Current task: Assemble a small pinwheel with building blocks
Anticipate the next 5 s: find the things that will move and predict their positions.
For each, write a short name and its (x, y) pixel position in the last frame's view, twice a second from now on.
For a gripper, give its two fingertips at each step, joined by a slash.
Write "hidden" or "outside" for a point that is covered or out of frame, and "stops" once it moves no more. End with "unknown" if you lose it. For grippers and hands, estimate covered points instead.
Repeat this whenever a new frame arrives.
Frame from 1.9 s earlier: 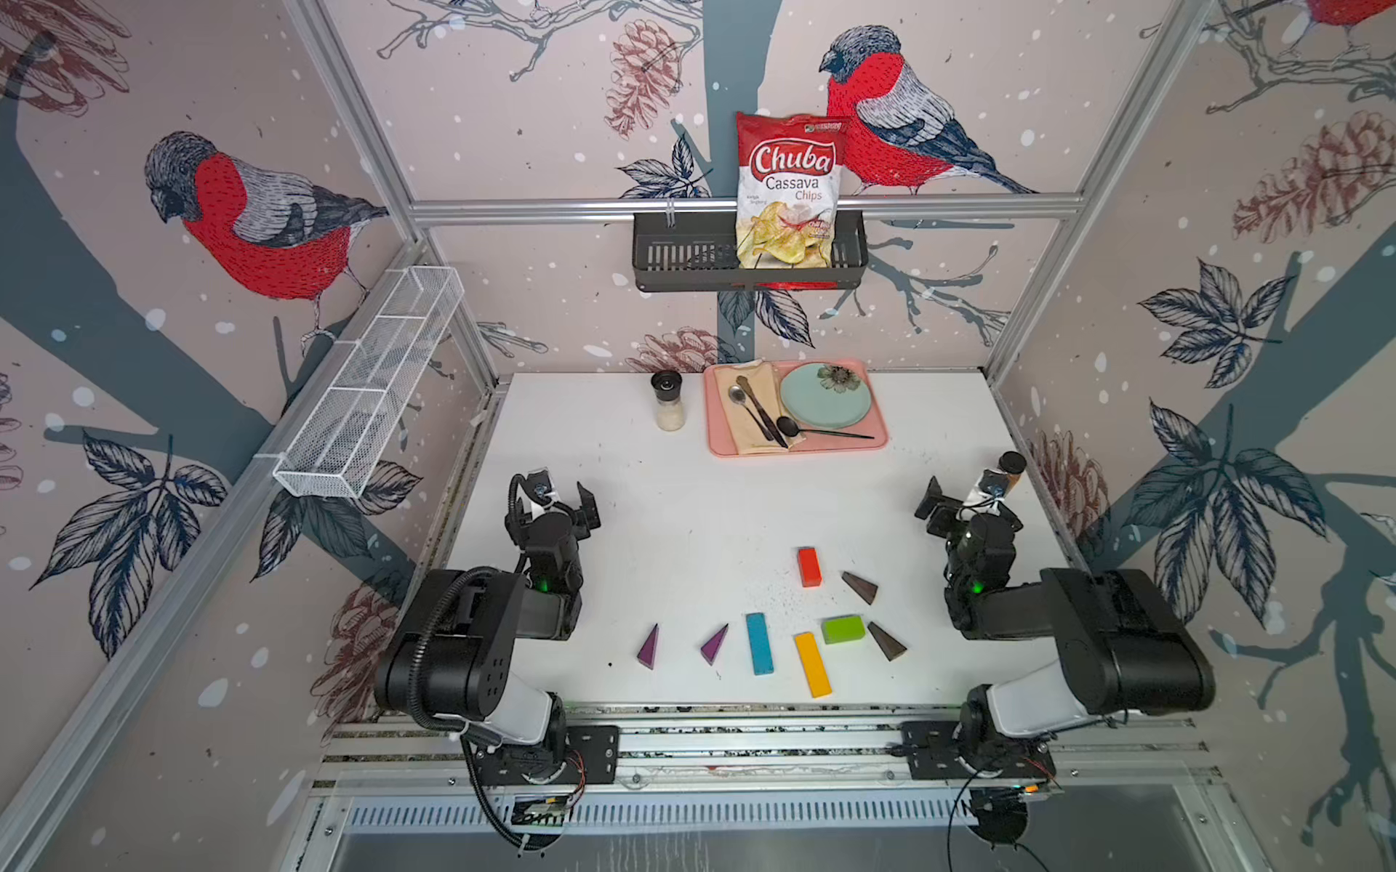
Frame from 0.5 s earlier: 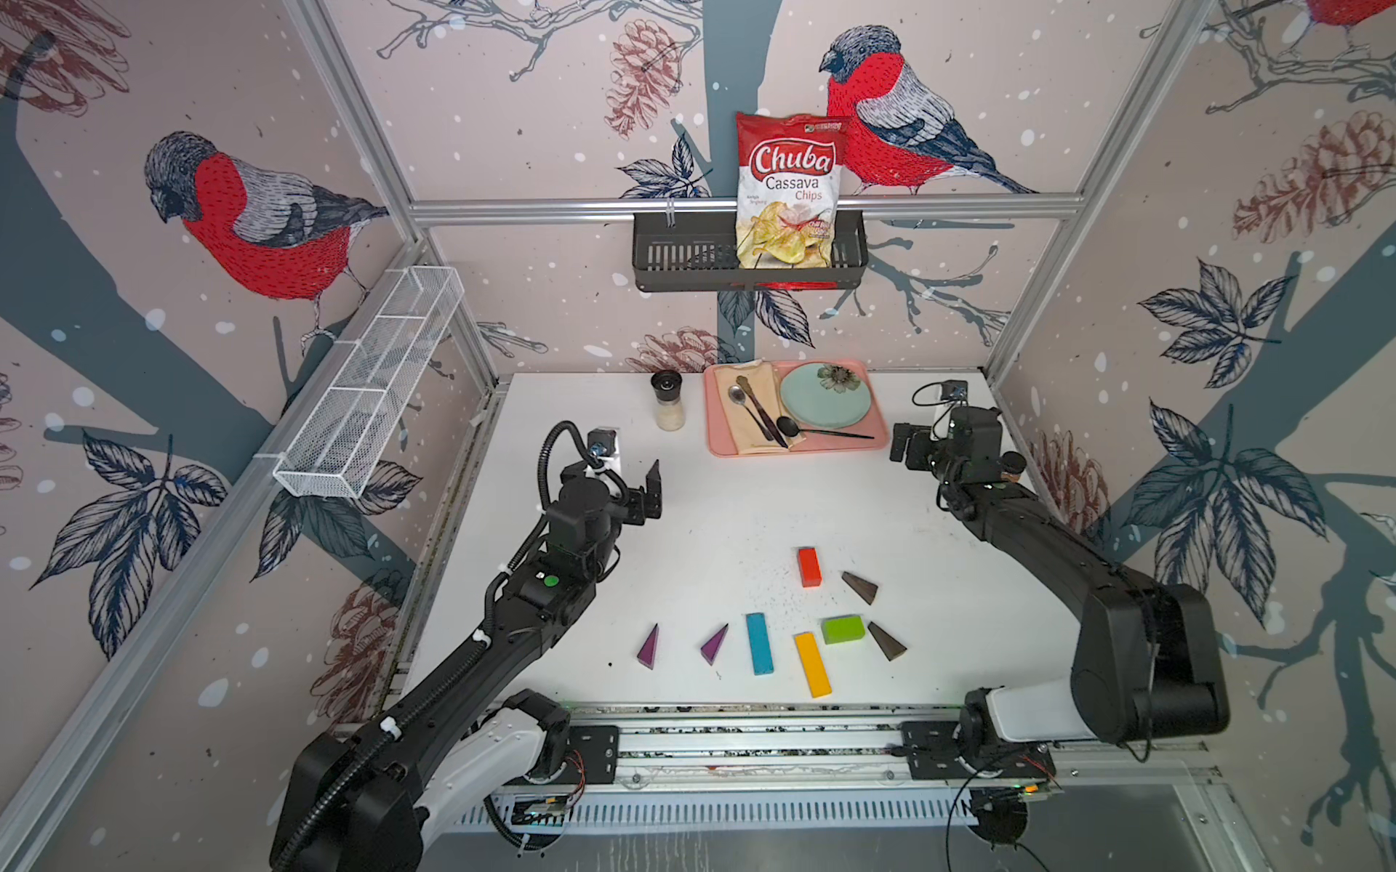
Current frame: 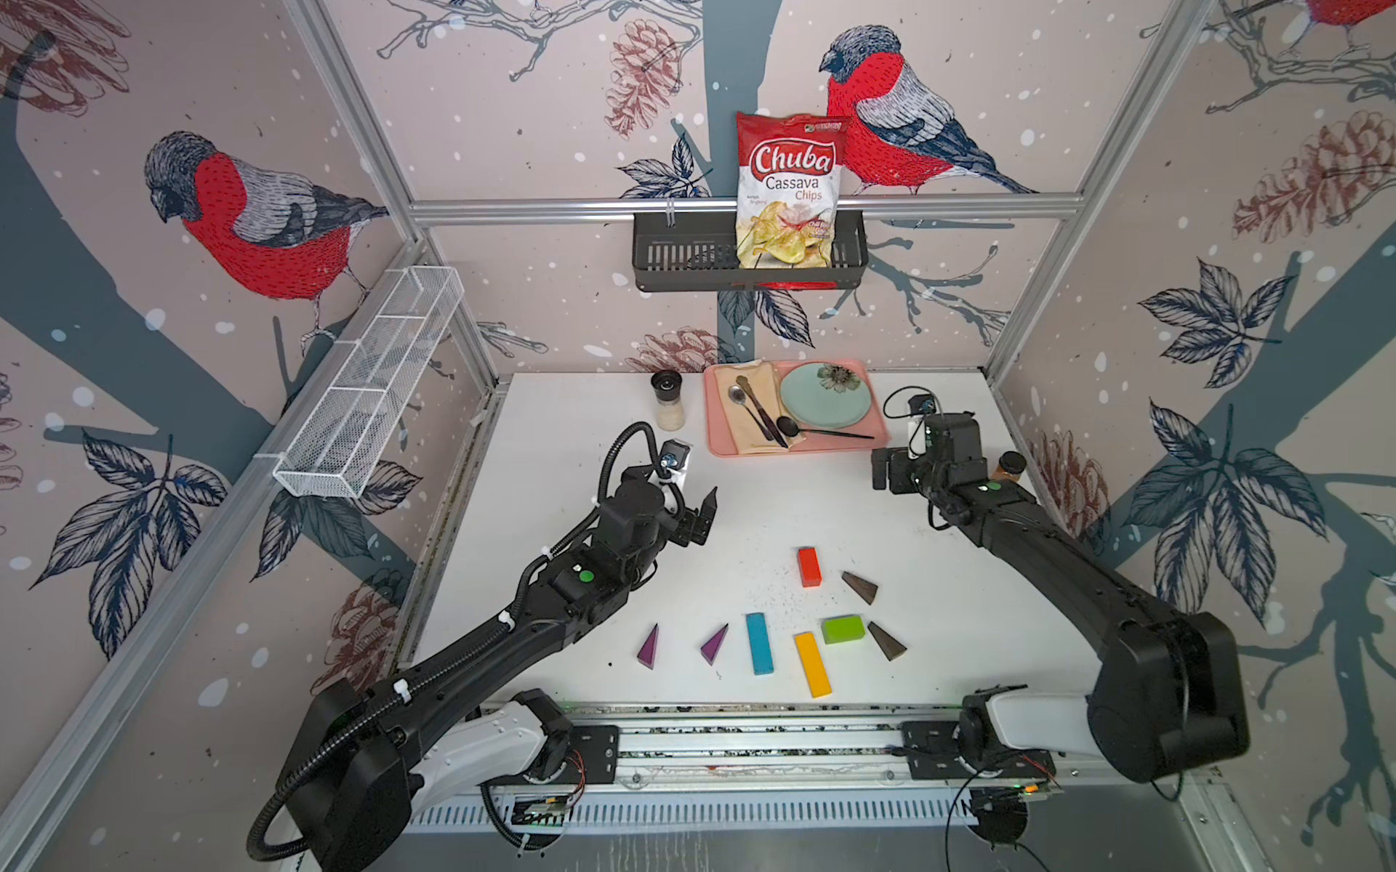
red rectangular block: (809, 567) (809, 567) (809, 567) (809, 567) (810, 567) (811, 567) (809, 562) (757, 508) (739, 514) stops
robot's left gripper: (659, 465)/(713, 488) (673, 472)/(723, 506) (650, 484)/(704, 508) (653, 494)/(706, 519) (652, 496)/(705, 521) (654, 496)/(707, 521) (652, 495)/(705, 519) (611, 494)/(669, 501) (582, 506)/(640, 500) (580, 514)/(638, 509) (581, 516)/(639, 511)
robot's right gripper: (873, 457)/(928, 453) (839, 485)/(884, 476) (803, 529)/(828, 518) (798, 548)/(821, 538) (794, 565)/(815, 556) (803, 567)/(822, 560) (802, 561)/(814, 556) (756, 505)/(761, 493) (741, 523)/(740, 509) stops

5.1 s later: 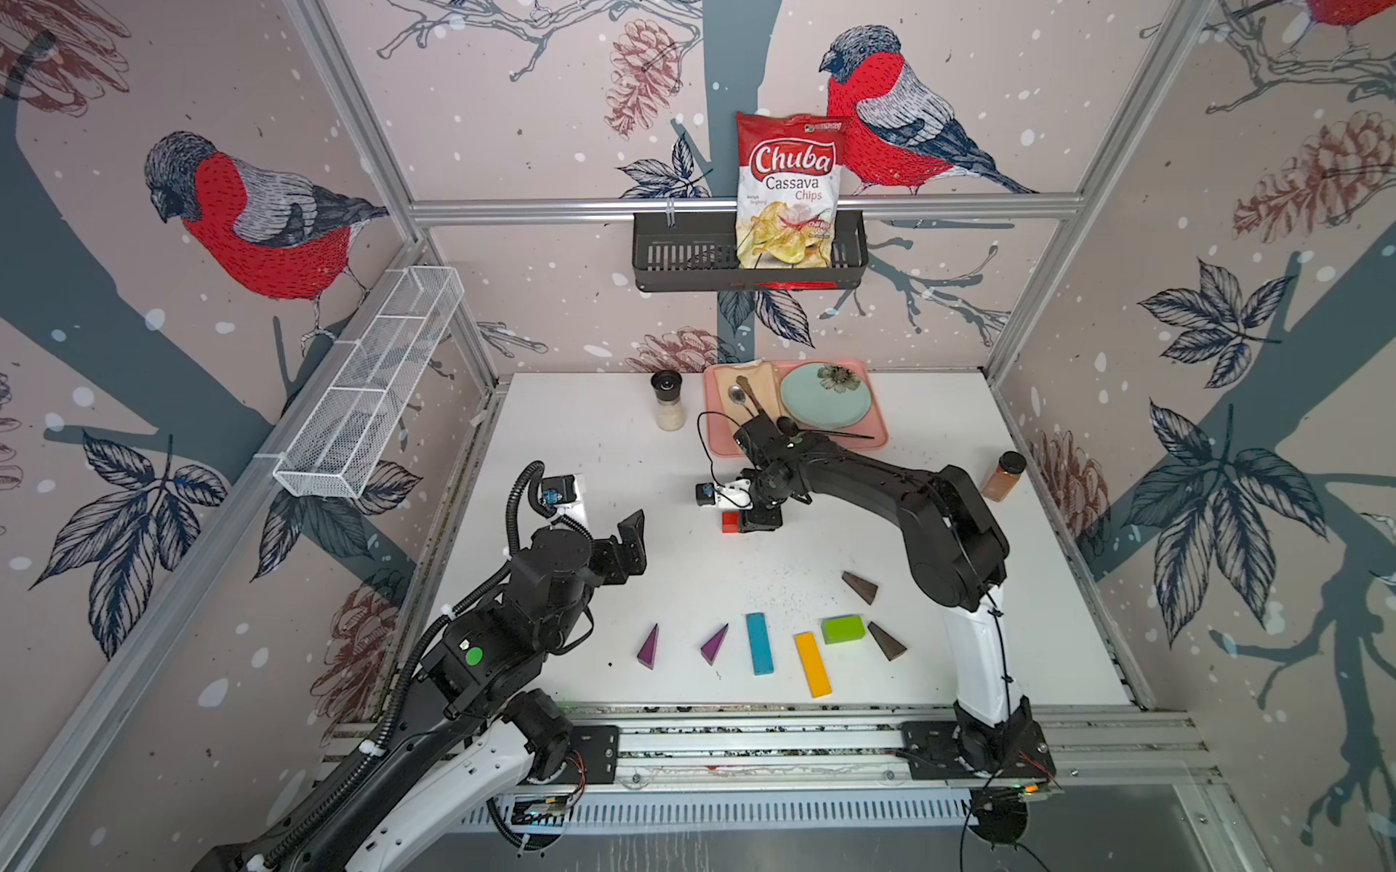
green rectangular block: (842, 628) (842, 628) (842, 628) (842, 628) (842, 628) (842, 628) (845, 628) (846, 628) (840, 619) (794, 577) (747, 554)
robot's left gripper: (583, 517)/(641, 513) (656, 508)/(700, 527) (789, 527)/(799, 556) (836, 574)/(839, 611) (841, 590)/(842, 625) (845, 599)/(848, 636) (845, 606)/(847, 641) (844, 609)/(846, 638) (841, 613)/(843, 630) (788, 559)/(792, 575) (736, 537)/(740, 552)
robot's right gripper: (741, 530)/(738, 504) (807, 521)/(814, 493) (919, 495)/(955, 487) (938, 488)/(983, 483) (948, 485)/(995, 483) (951, 488)/(1000, 486) (952, 490)/(1001, 488) (954, 492)/(1003, 490) (955, 493)/(1004, 491) (929, 468)/(974, 464) (863, 463)/(903, 449)

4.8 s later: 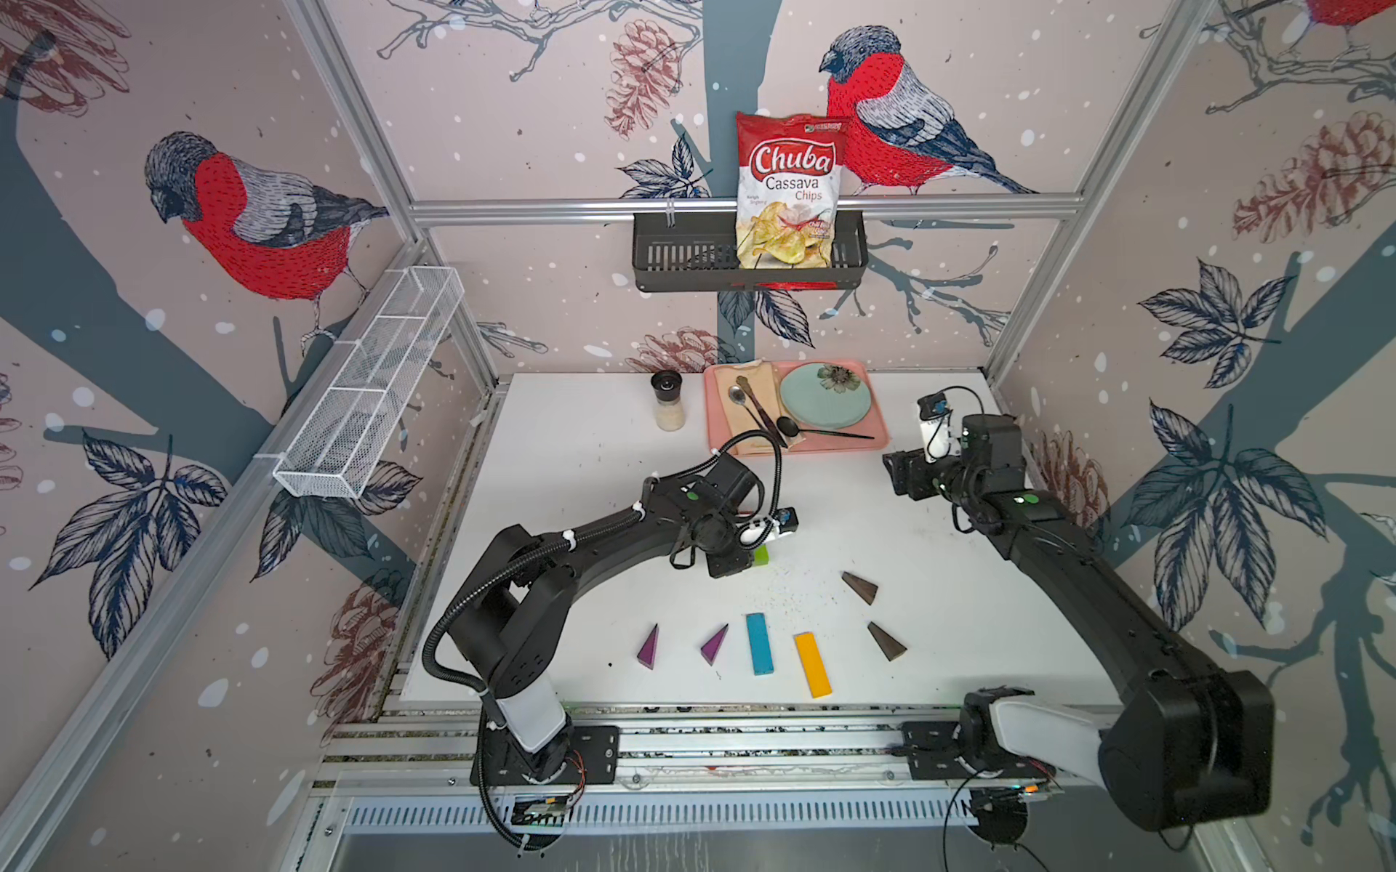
robot's left gripper: (746, 547)/(749, 563) (736, 542)/(738, 556) (739, 536)/(742, 550) (738, 534)/(741, 548) (736, 529)/(741, 552) (737, 522)/(743, 550) (729, 513)/(737, 559) (734, 497)/(742, 546) stops

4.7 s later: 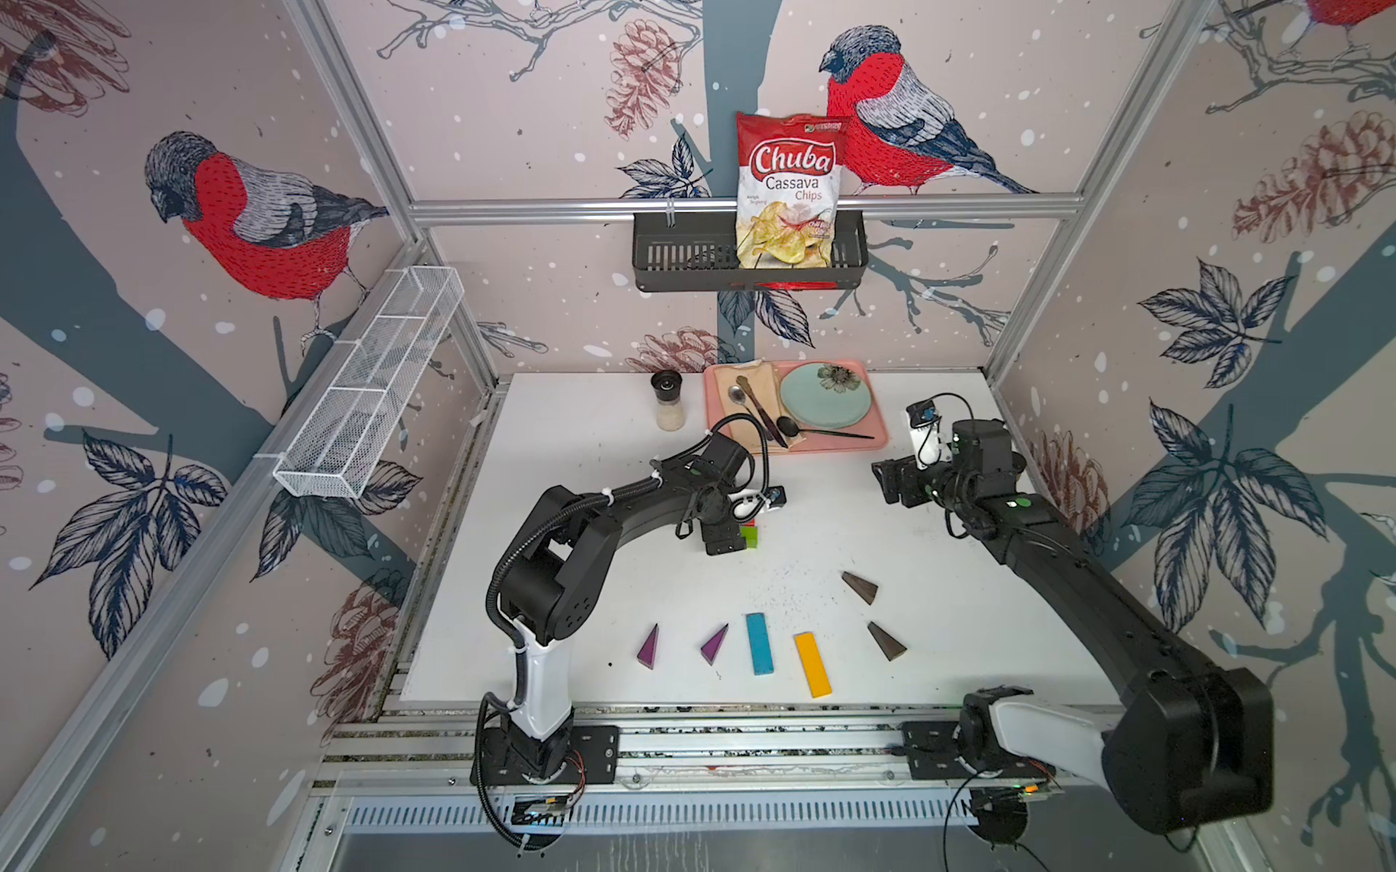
robot's left gripper: (731, 496)/(738, 544) (734, 497)/(742, 545) (749, 496)/(757, 543) (763, 485)/(775, 532) (755, 481)/(768, 528) (752, 482)/(765, 529) (733, 447)/(760, 489) (675, 517)/(713, 536) stops

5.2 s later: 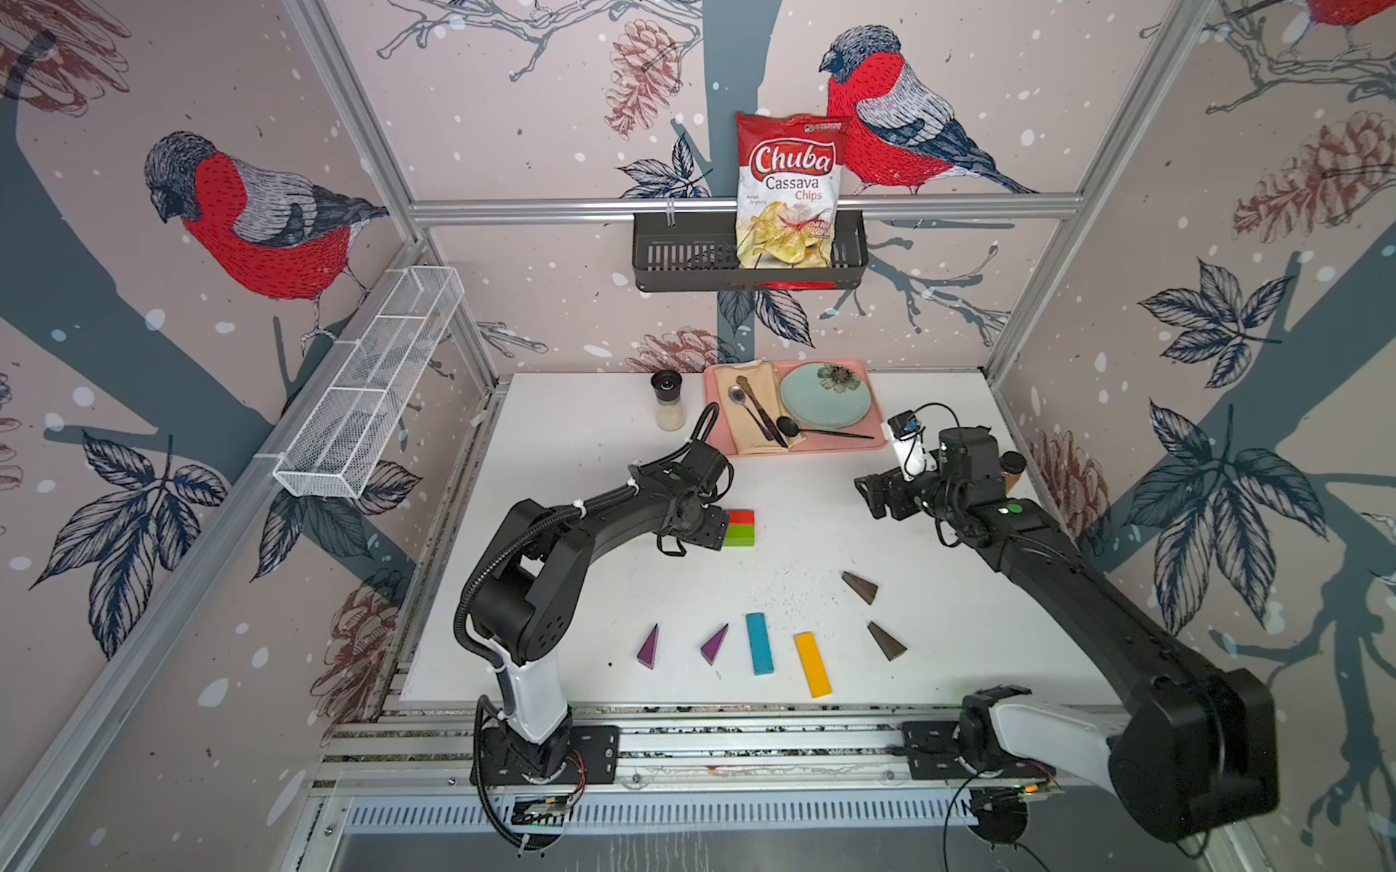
robot's left gripper: (678, 525)/(718, 535) (678, 524)/(718, 534) (671, 516)/(713, 527) (639, 553)/(680, 561) (616, 647)/(658, 643) (626, 657)/(664, 653) (634, 653)/(660, 653) (635, 657)/(656, 657) (642, 649)/(657, 649) (676, 533)/(688, 537) (690, 484)/(697, 493)
robot's right gripper: (856, 482)/(901, 462) (857, 482)/(902, 462) (857, 482)/(903, 463) (821, 523)/(855, 486) (811, 541)/(840, 498) (810, 544)/(838, 501) (811, 542)/(838, 499) (810, 542)/(838, 499) (810, 543)/(838, 500) (814, 520)/(844, 479) (820, 513)/(849, 469)

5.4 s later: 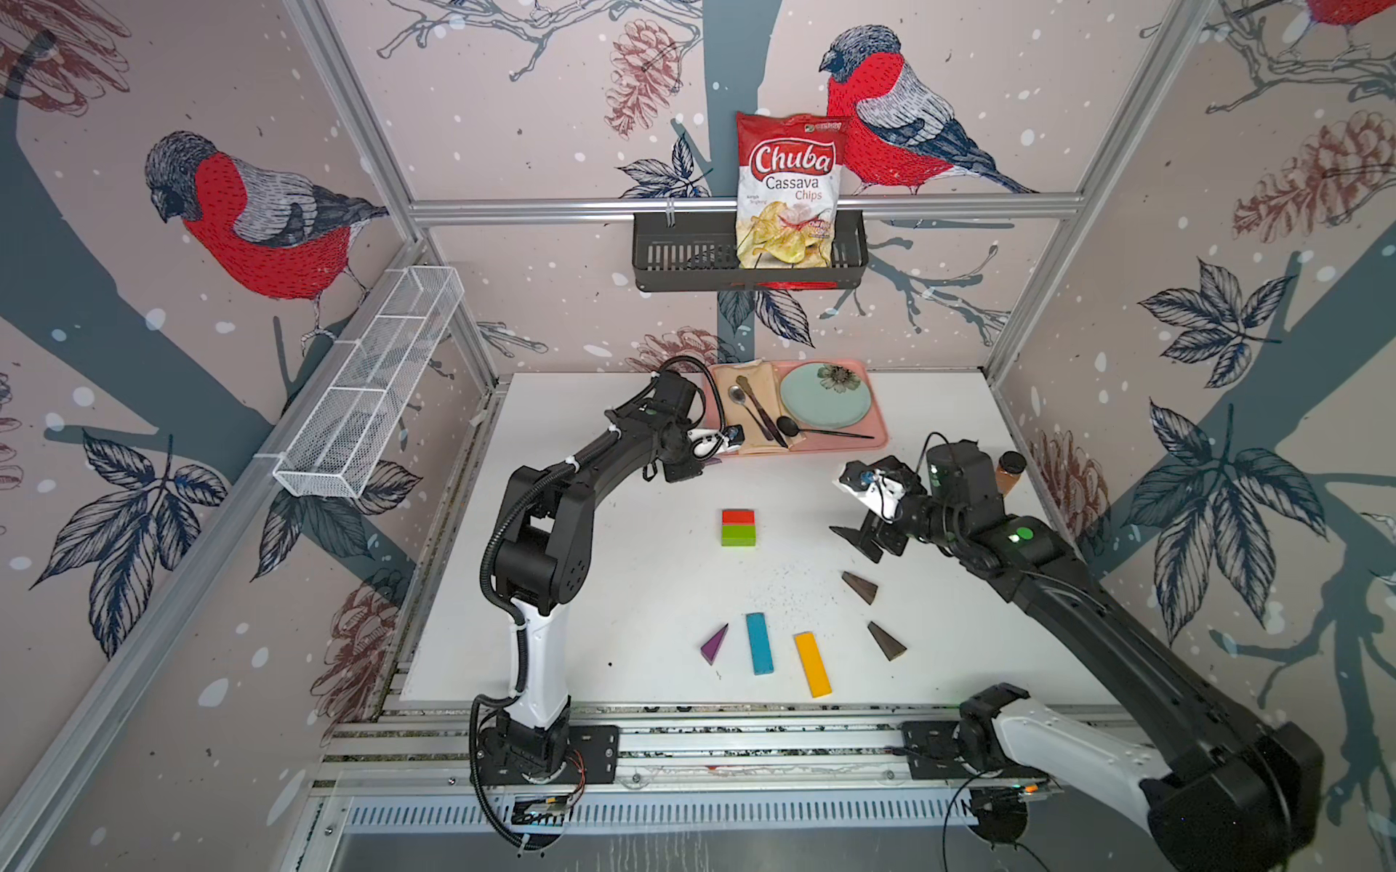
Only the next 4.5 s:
purple triangular block: (702, 464) (706, 484) (707, 498) (707, 499) (707, 499) (707, 499) (707, 499) (707, 501) (707, 501) hidden
robot's left gripper: (697, 456)/(699, 467) (705, 483)/(700, 494) (709, 490)/(704, 501) (709, 489)/(704, 499) (709, 486)/(700, 507) (708, 467)/(697, 511) (699, 456)/(694, 501) (699, 451)/(694, 496) (700, 469)/(698, 516) (718, 463)/(718, 508)

